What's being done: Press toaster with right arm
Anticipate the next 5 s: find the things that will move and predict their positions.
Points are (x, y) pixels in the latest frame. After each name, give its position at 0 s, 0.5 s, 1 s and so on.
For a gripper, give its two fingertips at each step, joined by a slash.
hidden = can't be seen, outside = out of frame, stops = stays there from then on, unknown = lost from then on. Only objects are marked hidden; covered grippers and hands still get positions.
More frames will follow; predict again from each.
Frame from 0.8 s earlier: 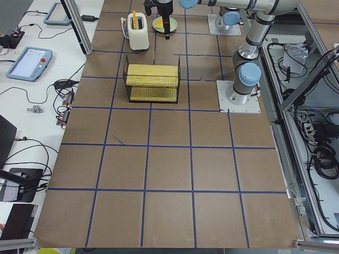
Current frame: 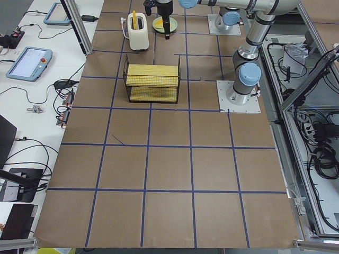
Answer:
left gripper: outside outside outside outside (133, 6)/(135, 6) (133, 8)/(135, 8) (133, 11)/(135, 11) (134, 13)/(135, 13) stops

